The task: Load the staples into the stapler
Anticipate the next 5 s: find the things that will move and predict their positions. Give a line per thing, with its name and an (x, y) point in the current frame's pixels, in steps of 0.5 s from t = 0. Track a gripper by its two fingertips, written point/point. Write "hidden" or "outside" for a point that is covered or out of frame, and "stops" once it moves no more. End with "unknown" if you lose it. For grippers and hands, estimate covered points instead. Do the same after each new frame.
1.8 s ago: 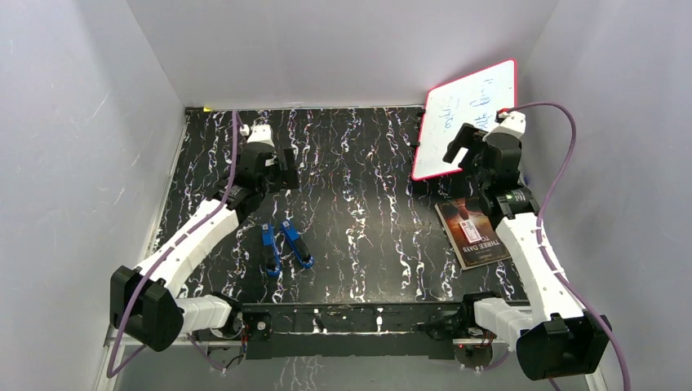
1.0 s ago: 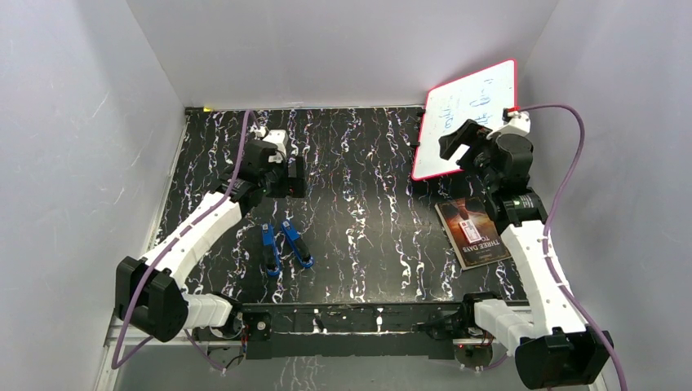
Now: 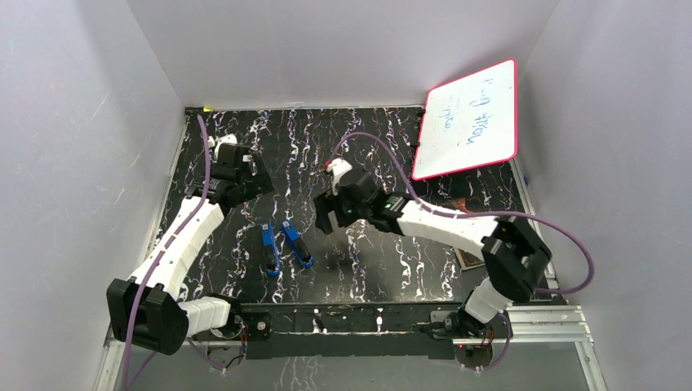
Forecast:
blue and black stapler: (270, 249) (270, 249) (270, 249) (270, 249) (270, 249) (270, 249) (270, 249) (270, 249) (280, 240) (295, 225) (303, 211)
blue and black stapler: (297, 244) (297, 244) (298, 245) (308, 236) (328, 217) (363, 190) (373, 185) stops
left gripper: (258, 154)/(220, 164) (257, 156)/(218, 167) (256, 158)/(217, 168) (256, 158)/(217, 169) (257, 159)/(218, 170) (262, 166)/(225, 176) (272, 191)/(236, 200) (283, 225)/(251, 235) (289, 226)/(267, 234) (298, 216)/(286, 222) (309, 191)/(289, 198)
right gripper: (322, 232)/(343, 225) (304, 240)/(324, 233) (292, 246)/(309, 240) (303, 238)/(315, 231) (323, 219)/(336, 213) (358, 192)/(372, 187) (367, 180)/(382, 177) (366, 169)/(384, 169) (371, 170)/(389, 171) (378, 173)/(395, 176) (382, 179)/(399, 181)

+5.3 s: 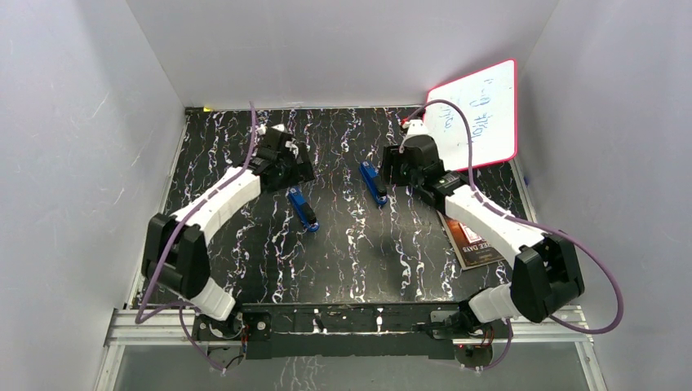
blue and black stapler: (303, 210) (303, 210) (303, 210) (303, 210) (304, 210) (307, 210) (309, 210) (310, 211) (310, 211) (311, 211) (323, 199)
left gripper: (313, 177)/(282, 185) (315, 196)/(292, 212) (314, 210)/(291, 224) (313, 212)/(296, 225) (313, 210)/(301, 223) (315, 207)/(305, 219) (317, 206)/(310, 218) (319, 207)/(314, 220) (319, 206)/(314, 219) (318, 204)/(315, 215) (321, 191)/(323, 201)
right gripper: (382, 180)/(399, 184) (381, 194)/(399, 198) (374, 199)/(390, 210) (371, 202)/(387, 216) (371, 204)/(387, 217) (371, 206)/(387, 219) (371, 208)/(386, 220) (371, 208)/(386, 220) (371, 208)/(386, 220) (371, 207)/(386, 219) (372, 199)/(385, 211)

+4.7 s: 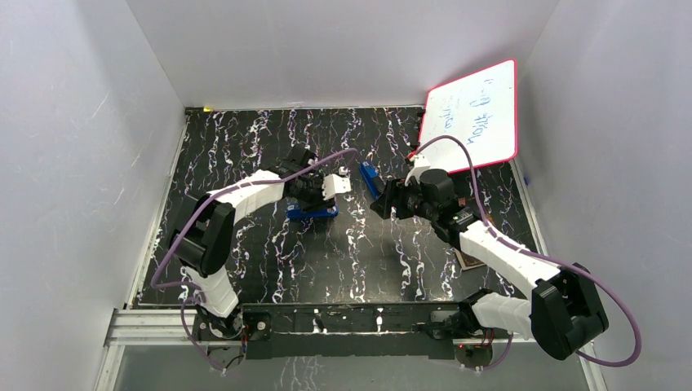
blue and black stapler: (311, 212) (327, 197) (335, 200) (342, 204) (344, 205) (346, 206) (348, 206) (347, 206) (346, 204) (344, 197) (348, 191)
left gripper: (318, 203)/(316, 214) (322, 188)/(326, 197) (331, 189)/(334, 199) (339, 191)/(341, 203) (341, 192)/(343, 204) (343, 193)/(345, 205) (345, 193)/(346, 205) (346, 192)/(346, 204) (333, 195)/(334, 206) (317, 202)/(321, 213) (312, 207)/(318, 218)
right gripper: (371, 206)/(386, 218) (373, 191)/(384, 203) (368, 179)/(379, 193) (361, 172)/(373, 187) (358, 175)/(371, 189) (355, 178)/(368, 190) (353, 180)/(365, 191) (356, 181)/(363, 189) (362, 176)/(367, 182) (366, 162)/(371, 169) (374, 148)/(380, 155)

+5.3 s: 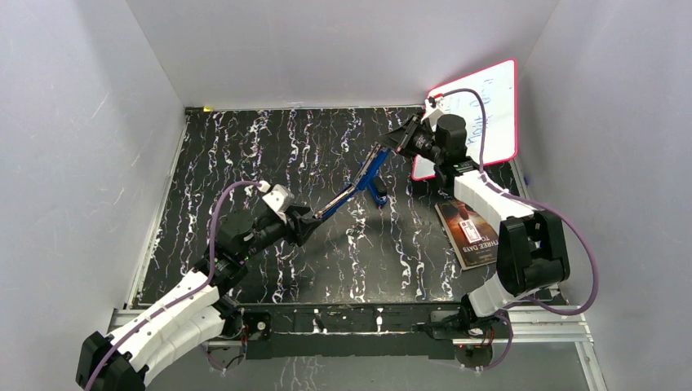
blue and black stapler: (353, 188) (360, 182) (360, 178) (358, 183) (356, 187) (343, 207) (330, 225) (321, 233) stops
left gripper: (311, 208)/(319, 220) (318, 195)/(334, 214) (337, 186)/(352, 207) (341, 188)/(352, 203) (344, 190)/(350, 199) (328, 205)/(330, 215) (320, 217)/(318, 228) (316, 222)/(312, 235) (319, 216)/(312, 234) (311, 182)/(291, 195) (294, 154)/(257, 156)
right gripper: (382, 140)/(387, 147) (384, 137)/(389, 145) (384, 135)/(389, 144) (387, 139)/(395, 151) (391, 143)/(401, 159) (400, 143)/(412, 165) (399, 167)/(413, 186) (392, 187)/(409, 202) (386, 196)/(402, 211) (364, 214)/(379, 228) (344, 230)/(357, 243)

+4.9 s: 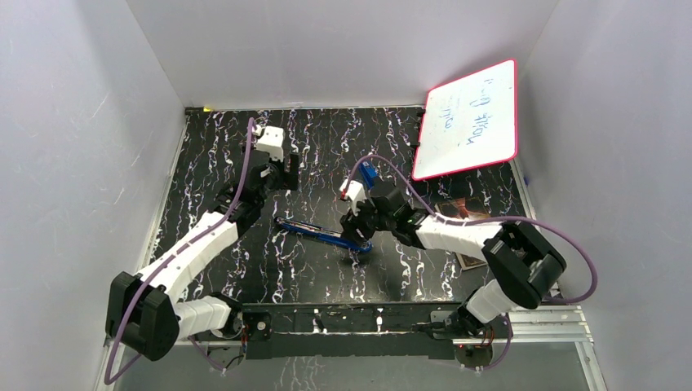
blue and black stapler: (323, 234) (323, 234) (323, 224) (312, 215) (306, 213) stops
blue and black stapler: (373, 185) (373, 185) (373, 185) (373, 185) (373, 185) (373, 185) (374, 186) (358, 195) (323, 217) (320, 253) (320, 253)
left gripper: (295, 154)/(258, 157) (290, 154)/(252, 156) (288, 154)/(248, 156) (285, 154)/(245, 155) (284, 153)/(243, 154) (284, 153)/(243, 154) (284, 153)/(243, 154) (282, 153)/(238, 154) (276, 152)/(224, 154) (269, 152)/(215, 153) (277, 161)/(225, 159)
right gripper: (343, 229)/(358, 243) (347, 233)/(354, 245) (345, 227)/(349, 238) (332, 218)/(336, 228) (345, 194)/(356, 205) (368, 176)/(384, 183) (370, 184)/(384, 184) (359, 196)/(369, 197) (331, 215)/(335, 227) (327, 245)/(330, 258) (324, 237)/(340, 253)

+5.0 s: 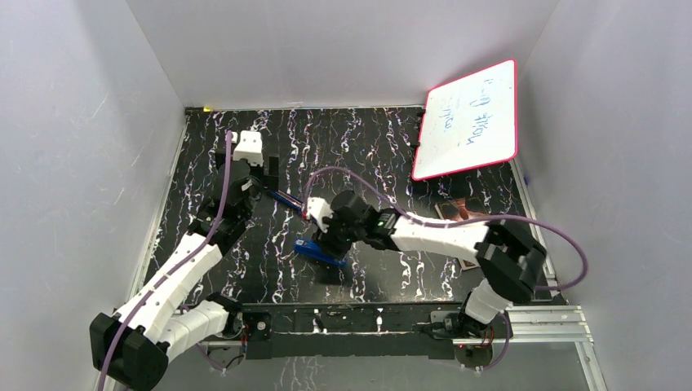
blue and black stapler: (320, 253) (320, 253) (320, 253) (320, 253) (320, 253) (325, 246) (333, 231) (338, 218) (340, 215) (342, 211) (342, 201)
left gripper: (275, 158)/(220, 153) (302, 194)/(278, 207) (312, 232)/(294, 247) (320, 241)/(305, 258) (323, 247)/(315, 261) (327, 240)/(324, 251) (332, 223)/(332, 233) (335, 209)/(337, 220) (337, 206)/(339, 217) (335, 203)/(338, 214) (319, 208)/(323, 219)
right gripper: (321, 240)/(336, 256) (355, 216)/(371, 228) (364, 213)/(381, 226) (363, 214)/(380, 227) (361, 216)/(379, 228) (364, 214)/(381, 226) (362, 205)/(379, 218) (355, 198)/(372, 211) (354, 195)/(367, 206) (356, 186)/(363, 193) (373, 165)/(379, 172)

